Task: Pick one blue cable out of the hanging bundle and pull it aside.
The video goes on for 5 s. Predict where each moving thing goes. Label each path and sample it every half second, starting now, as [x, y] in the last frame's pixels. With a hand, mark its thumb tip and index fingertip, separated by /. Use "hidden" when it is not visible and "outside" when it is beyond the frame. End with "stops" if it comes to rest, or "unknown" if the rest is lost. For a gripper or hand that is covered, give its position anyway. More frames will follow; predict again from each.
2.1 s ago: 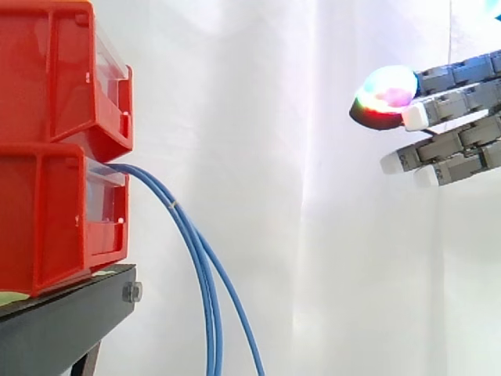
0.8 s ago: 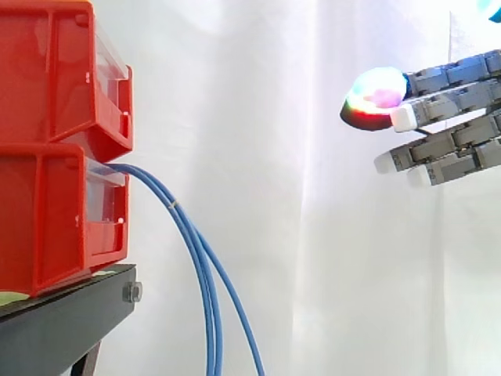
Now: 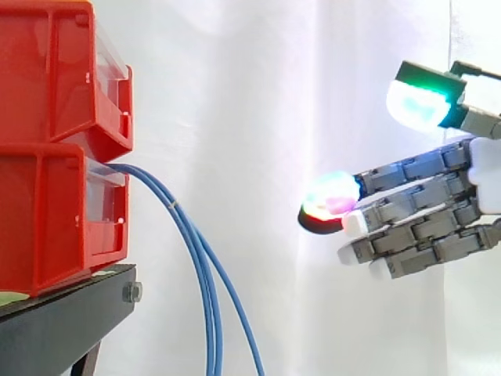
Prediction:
blue cable with tape marker: [207, 249] [207, 249] [207, 249] [207, 249] [211, 250] [213, 250] [214, 250] [220, 248] [229, 245] [224, 246] [212, 247]
blue cable: [191, 248] [191, 248] [191, 248] [191, 248] [192, 248] [194, 248] [198, 246] [203, 244] [208, 242] [200, 244] [188, 247]
blue cable: [197, 244] [197, 244] [197, 244] [197, 244] [198, 244] [200, 244] [204, 244] [209, 242] [213, 240] [205, 243] [194, 245]
five-fingered robot hand: [408, 108]/[323, 200] [366, 165]/[271, 247] [348, 190]/[247, 265] [288, 196]/[176, 280] [282, 222]/[155, 309] [270, 196]/[157, 280] [256, 205]/[167, 275] [260, 194]/[180, 253] [266, 181]/[194, 229] [264, 188]/[197, 234] [250, 210]/[184, 256]

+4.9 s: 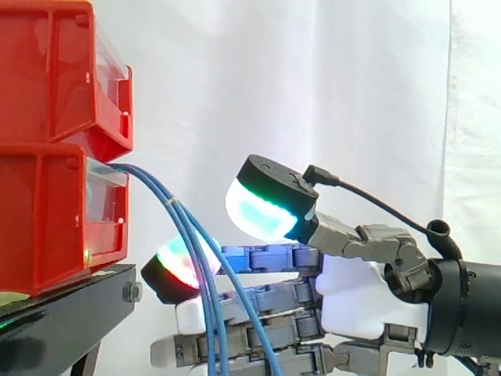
blue cable with tape marker: [214, 248] [204, 245] [187, 247] [186, 246] [180, 249] [178, 249] [176, 248] [175, 248] [175, 248] [185, 247] [198, 246]
blue cable: [190, 247] [179, 248] [168, 250] [169, 249] [166, 251] [165, 251] [164, 251] [163, 251] [163, 251] [173, 249] [186, 246]
blue cable: [196, 244] [186, 245] [176, 247] [177, 246] [173, 248] [172, 249] [171, 249] [170, 249] [169, 249] [179, 247] [191, 245]
five-fingered robot hand: [251, 214]/[186, 259] [246, 196]/[175, 242] [242, 216]/[168, 262] [227, 224]/[157, 256] [218, 247]/[148, 283] [216, 256]/[147, 297] [215, 265]/[146, 311] [208, 258]/[139, 306] [198, 239]/[129, 287] [206, 236]/[139, 278] [218, 237]/[155, 270]

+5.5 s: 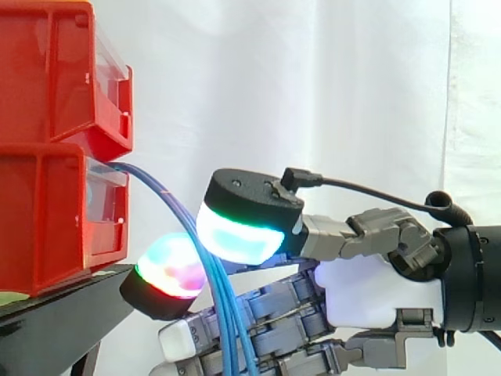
blue cable with tape marker: [210, 244] [224, 231] [239, 218] [240, 216] [258, 200] [267, 193] [258, 193] [259, 194] [259, 195] [260, 196] [255, 196]
blue cable: [199, 244] [218, 234] [237, 224] [239, 220] [252, 208] [258, 196] [257, 195] [256, 196] [255, 197] [254, 197] [248, 204]
blue cable: [204, 243] [222, 232] [240, 222] [241, 218] [255, 204] [267, 194] [259, 193] [258, 194] [258, 195] [257, 197] [254, 198]
five-fingered robot hand: [230, 237]/[171, 263] [239, 217]/[182, 238] [248, 197]/[193, 213] [243, 159]/[200, 218] [254, 174]/[219, 198] [268, 172]/[224, 190] [258, 164]/[224, 193] [259, 166]/[223, 193] [260, 167]/[223, 193] [261, 169]/[222, 193] [271, 168]/[218, 197]

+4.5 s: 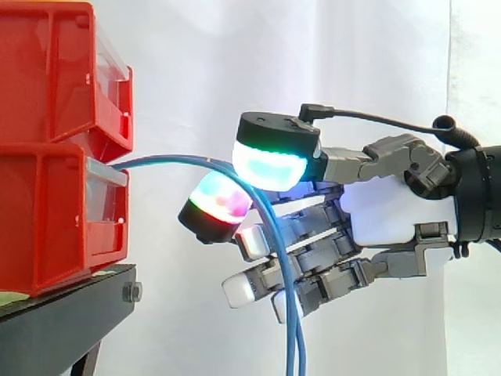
blue cable with tape marker: [260, 196] [255, 196] [252, 196] [257, 195] [266, 191] [271, 183] [271, 183] [272, 181] [279, 174] [278, 175] [286, 174]
blue cable: [254, 197] [248, 204] [243, 210] [245, 208] [210, 228] [201, 243] [193, 242] stops
blue cable: [257, 197] [254, 198] [252, 200] [253, 199] [263, 195] [271, 186] [269, 185] [270, 183] [275, 176] [276, 177] [261, 201]
five-fingered robot hand: [261, 169]/[222, 193] [271, 168]/[218, 197] [277, 168]/[215, 200] [270, 174]/[217, 195] [276, 174]/[223, 186] [276, 150]/[228, 180] [271, 151]/[234, 180] [274, 150]/[239, 177] [279, 139]/[239, 175] [271, 143]/[239, 175] [283, 154]/[236, 177]

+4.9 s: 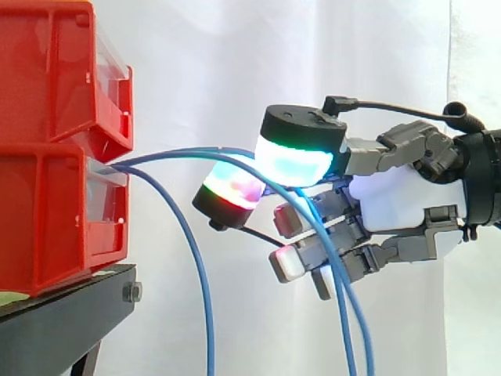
blue cable with tape marker: [285, 174] [289, 174] [288, 173] [288, 171] [287, 170] [290, 188] [292, 205] [295, 219] [296, 231] [293, 230] [291, 230]
blue cable: [193, 242] [193, 244] [192, 244] [192, 244] [192, 244] [191, 244] [190, 245] [187, 245] stops
blue cable: [283, 192] [175, 236] [178, 236] [182, 237] [185, 237] [186, 238] [186, 238] [183, 239] stops
five-fingered robot hand: [285, 164]/[237, 177] [273, 117]/[231, 178] [279, 126]/[240, 178] [284, 135]/[248, 177] [290, 144]/[257, 177] [301, 170]/[269, 203] [312, 192]/[279, 226] [322, 209]/[287, 244] [330, 224]/[293, 260] stops

